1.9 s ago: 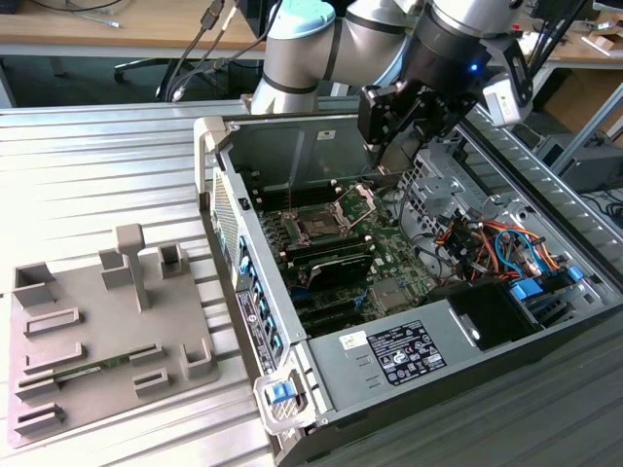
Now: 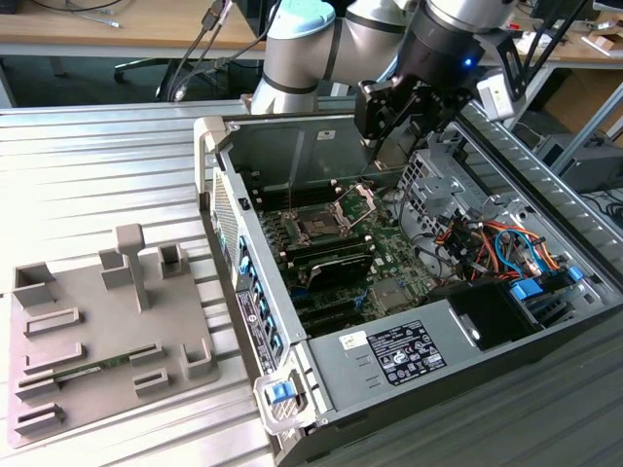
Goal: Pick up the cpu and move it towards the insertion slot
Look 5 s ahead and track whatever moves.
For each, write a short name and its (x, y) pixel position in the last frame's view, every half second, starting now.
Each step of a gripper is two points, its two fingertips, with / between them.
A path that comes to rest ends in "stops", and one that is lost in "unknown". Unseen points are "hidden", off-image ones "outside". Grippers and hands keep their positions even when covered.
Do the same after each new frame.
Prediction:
square metal-topped CPU: (390, 155) (388, 151) (386, 147) (384, 143) (382, 140) (380, 136) (378, 134) (377, 133) (377, 131) stops
gripper: (399, 154)/(369, 158) (397, 151)/(367, 155) (394, 146)/(364, 149) (392, 143)/(363, 147) (389, 139)/(360, 143) (388, 137)/(359, 140) (386, 134)/(358, 137) (386, 133)/(357, 136) stops

